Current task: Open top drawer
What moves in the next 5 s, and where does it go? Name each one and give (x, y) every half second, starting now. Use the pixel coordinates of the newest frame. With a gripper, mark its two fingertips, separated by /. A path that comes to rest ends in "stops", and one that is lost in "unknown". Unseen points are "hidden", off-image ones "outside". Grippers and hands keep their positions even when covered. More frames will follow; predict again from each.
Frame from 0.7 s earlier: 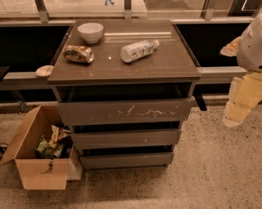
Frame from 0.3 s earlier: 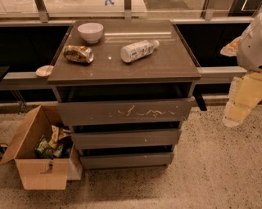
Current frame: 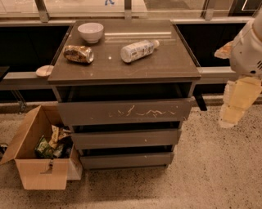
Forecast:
robot gripper: (216, 55)/(225, 125) (187, 79)/(205, 136) (167, 100)/(188, 147) (157, 113)/(177, 155) (158, 111)/(177, 153) (162, 99)/(181, 142) (162, 93)/(178, 134) (160, 90)/(175, 130) (157, 94)/(171, 132) (157, 101)/(167, 131) (160, 113)/(163, 124)

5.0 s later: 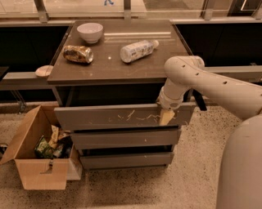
scratched gray drawer: (125, 109) (125, 110) (125, 111) (125, 112) (125, 112) (125, 112) (125, 113) (125, 117) (125, 121) stops
robot gripper: (160, 113)/(163, 124) (160, 114)/(162, 124) (160, 116)/(162, 124) (158, 110)/(164, 128) (156, 98)/(169, 134) (160, 104)/(176, 139) (162, 111)/(175, 139) (165, 117)/(172, 136) (168, 124)/(173, 137) (168, 124)/(172, 137) (170, 127)/(174, 140)

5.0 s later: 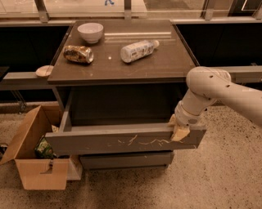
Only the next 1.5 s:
robot gripper: (170, 127)/(174, 140) (169, 124)/(178, 144) (168, 121)/(181, 148) (167, 119)/(183, 150)

